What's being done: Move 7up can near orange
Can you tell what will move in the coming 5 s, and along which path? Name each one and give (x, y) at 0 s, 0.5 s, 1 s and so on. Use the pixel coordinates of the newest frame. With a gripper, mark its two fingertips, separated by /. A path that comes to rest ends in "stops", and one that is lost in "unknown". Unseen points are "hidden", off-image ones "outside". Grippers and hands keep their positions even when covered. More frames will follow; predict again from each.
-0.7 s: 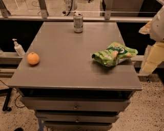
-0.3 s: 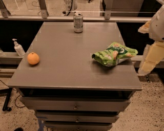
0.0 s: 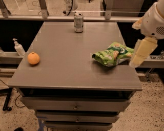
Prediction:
robot gripper with yellow fingers: (132, 66)/(132, 27) (116, 54)/(123, 19) (107, 46)/(117, 15) (103, 43)/(115, 13) (97, 42)/(112, 15) (89, 39)/(106, 17) (81, 33)/(97, 17) (75, 29)/(89, 17) (72, 26)/(83, 16) (71, 24)/(78, 17) (72, 23)/(76, 18)

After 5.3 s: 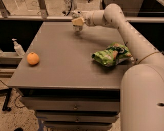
silver 7up can: (77, 21) (69, 23) (59, 30) (50, 37) (46, 43) (45, 47) (44, 48) stops
robot gripper with yellow fingers: (72, 22)/(76, 17) (64, 25)/(68, 18) (54, 32)/(59, 23) (46, 41)/(50, 29) (42, 48)/(46, 35) (40, 51)/(45, 38) (40, 52)/(45, 39) (40, 53)/(45, 40) (43, 57)/(47, 36) (52, 56)/(57, 32) (68, 46)/(77, 25)

